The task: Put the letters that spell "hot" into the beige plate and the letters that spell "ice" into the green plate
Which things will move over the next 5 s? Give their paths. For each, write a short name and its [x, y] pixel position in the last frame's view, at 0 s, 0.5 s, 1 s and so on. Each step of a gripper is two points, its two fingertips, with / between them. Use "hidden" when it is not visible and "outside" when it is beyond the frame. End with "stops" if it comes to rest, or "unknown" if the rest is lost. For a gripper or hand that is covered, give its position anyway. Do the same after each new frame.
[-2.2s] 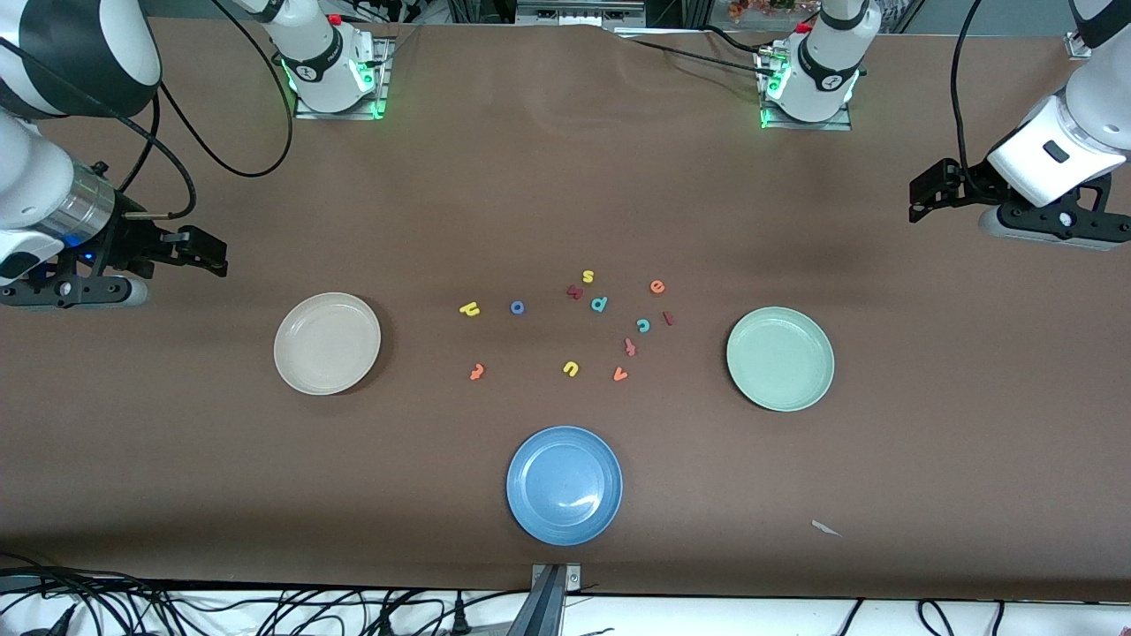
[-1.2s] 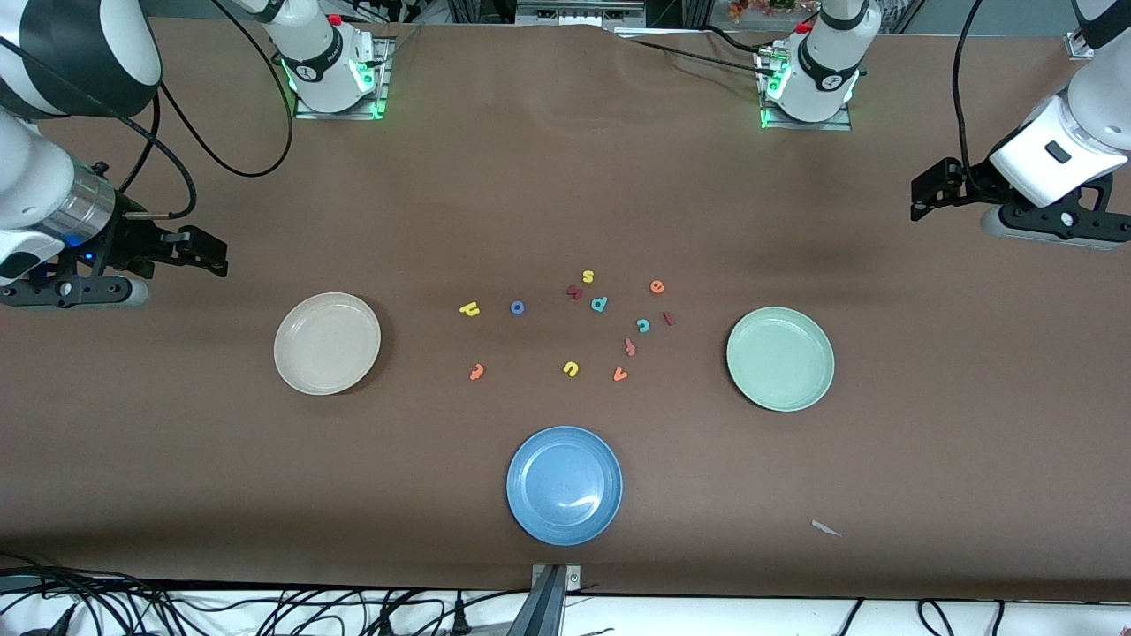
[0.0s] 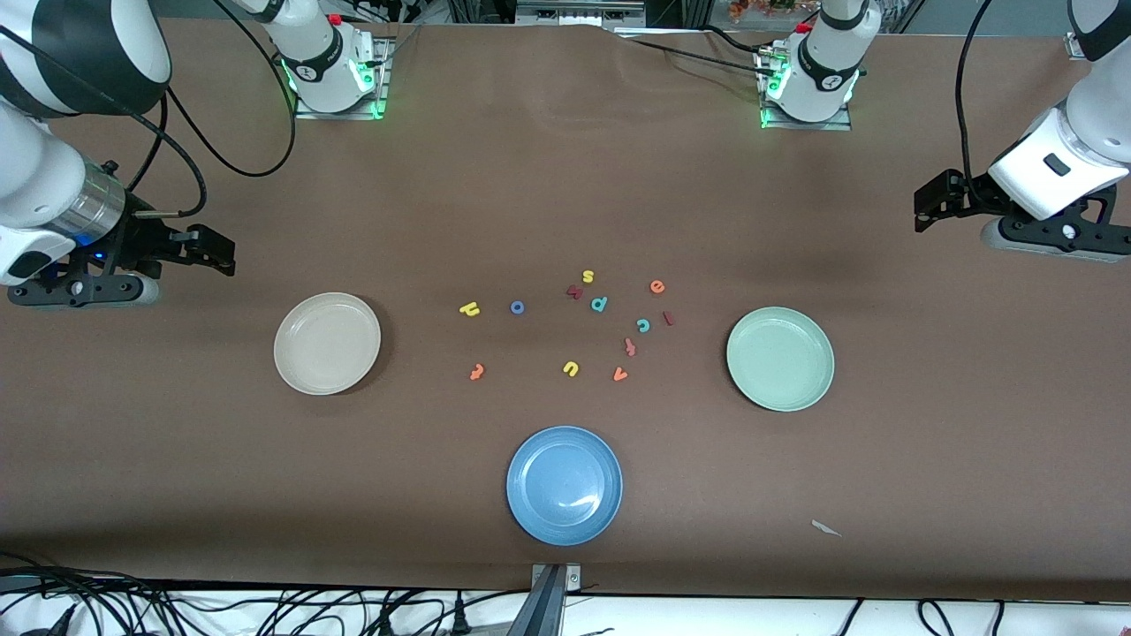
robot's left gripper: [919, 225]/[991, 234] [920, 229]/[992, 237] [921, 232]/[993, 240] [920, 232]/[992, 241] [912, 230]/[985, 240] [908, 229]/[980, 240] [903, 228]/[975, 240] [903, 228]/[975, 240] [901, 228]/[974, 240] stops

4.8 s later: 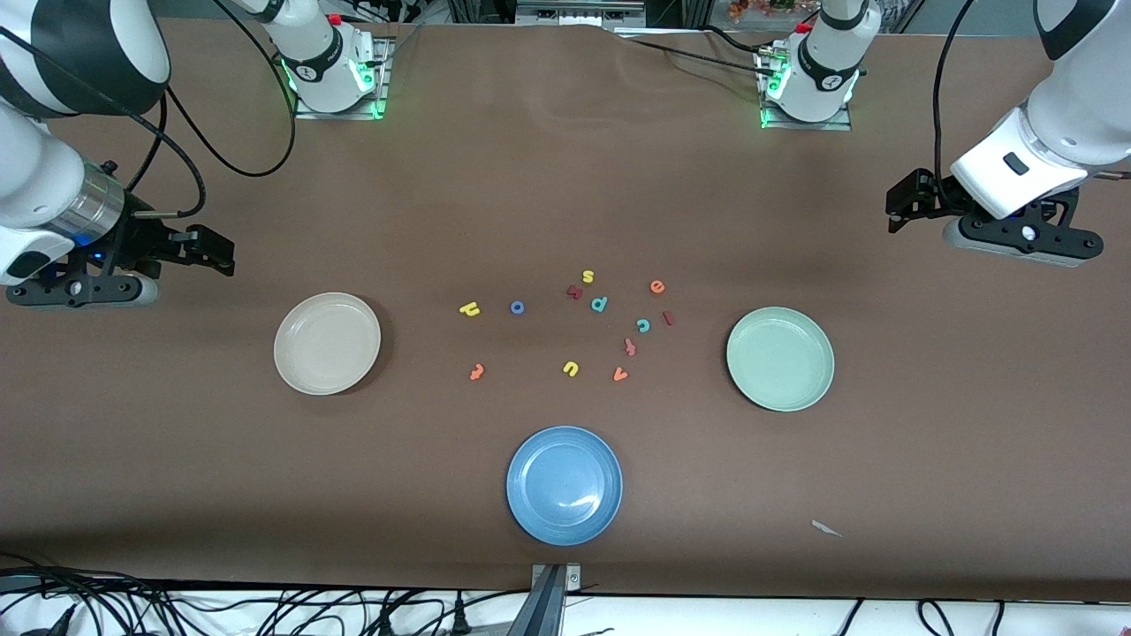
robot's left gripper: [893, 226]/[965, 239] [893, 226]/[965, 238] [893, 226]/[965, 238] [893, 226]/[965, 238] [896, 226]/[968, 238] [894, 226]/[966, 238] [879, 238]/[947, 251] [788, 270]/[847, 285] [711, 289]/[765, 301] [659, 296]/[706, 311] [637, 283]/[681, 296]
robot's right gripper: [163, 273]/[230, 271] [163, 273]/[229, 271] [163, 274]/[229, 271] [163, 274]/[229, 271] [163, 274]/[229, 272] [163, 274]/[229, 272] [162, 274]/[229, 272] [162, 274]/[229, 272] [201, 279]/[265, 282] [327, 290]/[383, 304] [427, 293]/[473, 312]

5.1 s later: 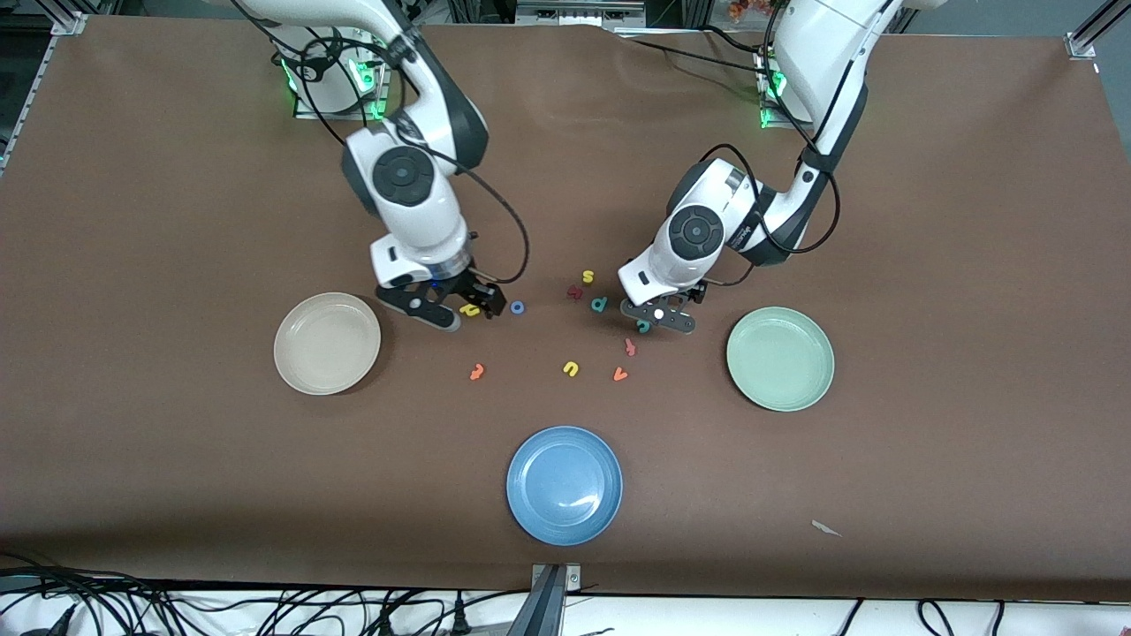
robot's left gripper: [635, 284]/[678, 297] [639, 280]/[678, 292] [648, 284]/[668, 290] [651, 287]/[665, 291] [689, 306]/[704, 310] [754, 336]/[770, 339] [762, 342]/[778, 345] [769, 348]/[784, 350] [770, 348]/[786, 351] [770, 347]/[785, 350] [738, 345]/[780, 355]
robot's right gripper: [443, 294]/[488, 314] [483, 306]/[522, 327] [491, 306]/[526, 326] [502, 304]/[534, 323] [507, 306]/[529, 319] [514, 306]/[530, 315] [517, 308]/[528, 314] [513, 308]/[524, 314] [443, 329]/[457, 334] [354, 346]/[369, 347] [330, 345]/[352, 346]

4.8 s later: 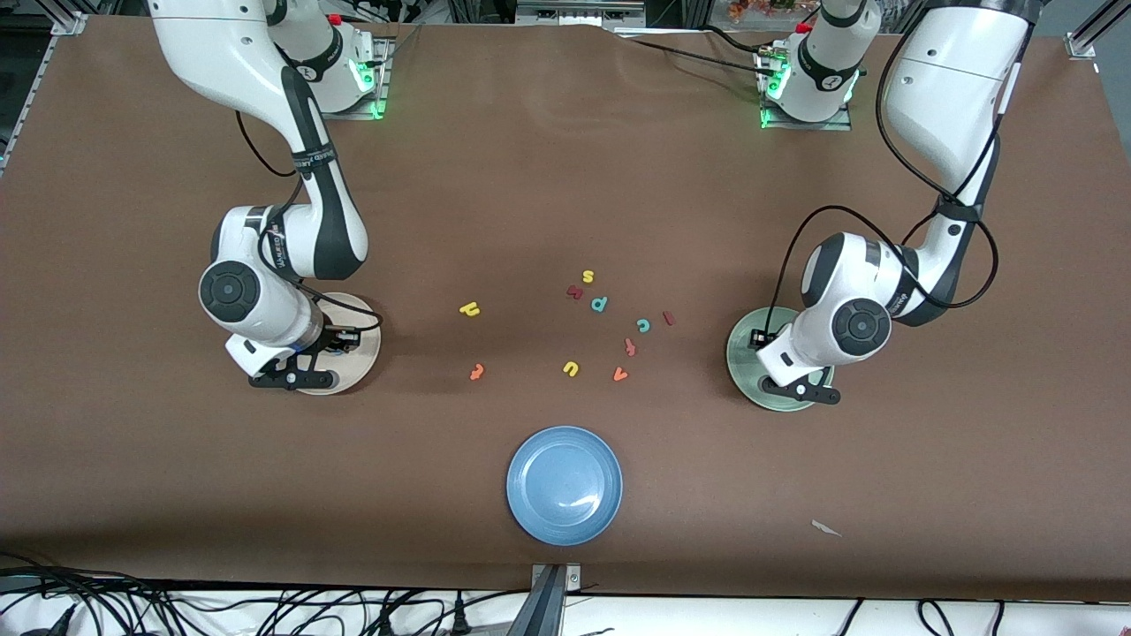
dark red letter i: [668, 318] [668, 318] hidden hidden hidden hidden hidden hidden hidden hidden [763, 355]
robot's left gripper: [757, 346]/[790, 352] [701, 333]/[749, 343] [665, 319]/[705, 315] [655, 323]/[683, 315] [661, 320]/[675, 316] [663, 321]/[668, 320] [705, 338]/[710, 337] [740, 349]/[745, 348] [763, 354]/[769, 355] [725, 347]/[761, 353] [653, 320]/[699, 333]
robot's right gripper: [331, 347]/[345, 348] [326, 345]/[369, 349] [389, 326]/[432, 342] [433, 311]/[465, 340] [455, 303]/[484, 335] [459, 304]/[485, 333] [463, 306]/[483, 328] [469, 311]/[481, 325] [472, 314]/[480, 322] [472, 315]/[481, 323] [386, 326]/[398, 331]

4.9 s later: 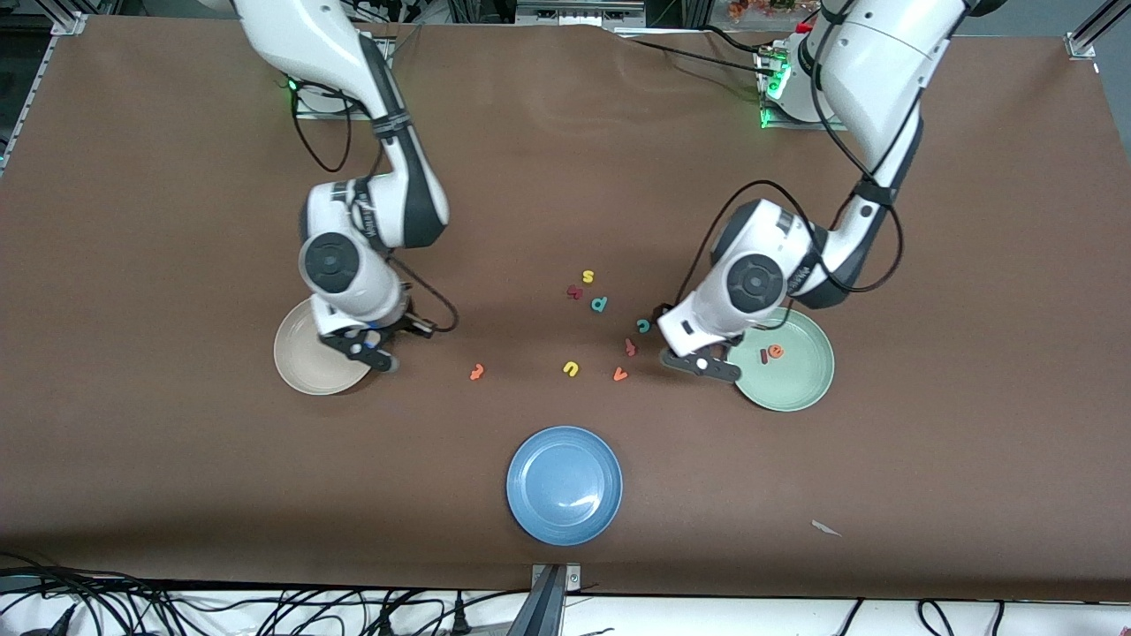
teal letter c: [643, 325] hidden hidden hidden hidden hidden hidden hidden hidden hidden [758, 380]
robot's left gripper: [666, 327]/[712, 339] [626, 311]/[672, 322] [624, 317]/[667, 332] [623, 312]/[655, 326] [634, 320]/[653, 328] [640, 326]/[652, 331] [693, 353]/[707, 358] [753, 369]/[767, 373] [743, 366]/[786, 378] [773, 332]/[830, 347] [829, 287]/[898, 300]
robot's right gripper: [406, 324]/[418, 330] [321, 331]/[334, 333] [312, 336]/[346, 343] [381, 343]/[422, 364] [437, 354]/[473, 381] [458, 360]/[491, 385] [466, 367]/[484, 381] [470, 369]/[480, 377] [470, 369]/[478, 374] [393, 364]/[403, 366] [332, 338]/[342, 339]

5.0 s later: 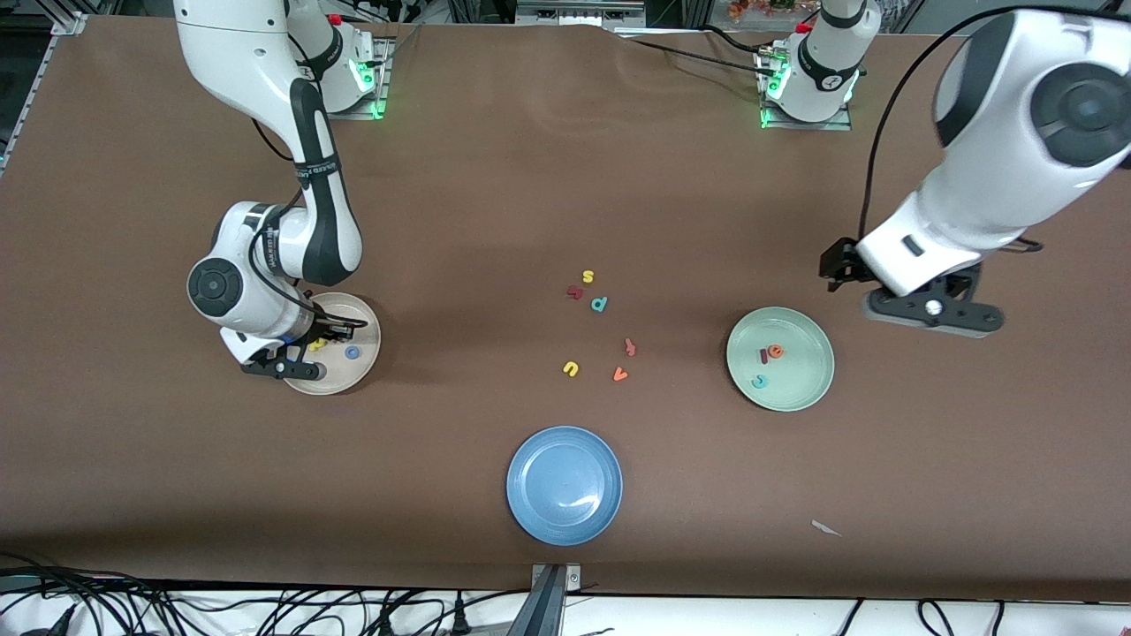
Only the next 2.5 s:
robot's left gripper: [832, 285]/[902, 297] [889, 262]/[963, 266] [870, 242]/[939, 249] [912, 233]/[982, 239] [918, 235]/[988, 241] [906, 222]/[976, 233]
robot's right gripper: [331, 336]/[342, 338] [318, 332]/[362, 335] [286, 317]/[339, 321] [217, 299]/[275, 299] [142, 222]/[208, 220] [121, 187]/[189, 185]

